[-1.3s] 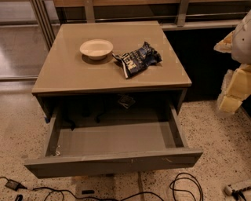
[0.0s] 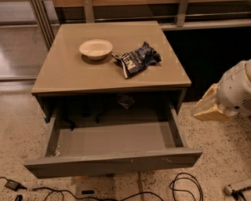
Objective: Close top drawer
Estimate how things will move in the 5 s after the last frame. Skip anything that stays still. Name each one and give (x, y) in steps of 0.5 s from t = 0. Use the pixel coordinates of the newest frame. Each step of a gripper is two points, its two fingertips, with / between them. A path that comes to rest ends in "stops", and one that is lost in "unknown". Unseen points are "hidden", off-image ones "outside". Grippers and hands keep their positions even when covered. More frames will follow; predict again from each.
grey wooden drawer: (115, 139) (115, 139) (115, 139) (115, 139) (115, 139) (115, 139) (115, 139) (115, 139) (115, 139) (114, 129) (113, 119)
robot gripper with yellow fingers: (192, 112)/(193, 116) (185, 124)/(185, 129) (178, 133)/(179, 137) (170, 143)/(171, 147) (155, 160)/(156, 163) (143, 170)/(143, 173) (137, 171)/(138, 174) (137, 170)/(137, 174) (133, 161)/(129, 176) (127, 148)/(123, 165) (121, 135)/(117, 154)

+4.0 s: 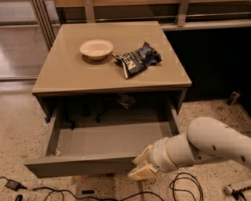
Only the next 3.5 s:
grey wooden drawer: (115, 139) (114, 129) (113, 119) (112, 113) (112, 113) stops
robot gripper with yellow fingers: (133, 161)/(129, 176) (127, 148)/(123, 165) (121, 135)/(117, 154) (118, 124)/(113, 149) (120, 118)/(114, 154) (121, 115)/(115, 157) (116, 115)/(112, 154) (111, 117)/(108, 149)

